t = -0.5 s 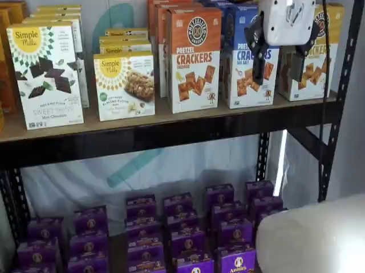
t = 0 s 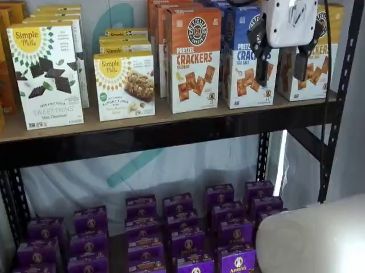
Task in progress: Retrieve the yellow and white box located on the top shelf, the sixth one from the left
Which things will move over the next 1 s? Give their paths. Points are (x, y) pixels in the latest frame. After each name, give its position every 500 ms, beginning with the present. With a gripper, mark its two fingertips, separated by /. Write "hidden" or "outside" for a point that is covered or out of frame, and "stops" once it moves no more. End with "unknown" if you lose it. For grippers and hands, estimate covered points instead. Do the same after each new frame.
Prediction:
white robot gripper with black fingers: (262, 86)/(300, 81) (274, 77)/(308, 69) (283, 64)/(315, 56)

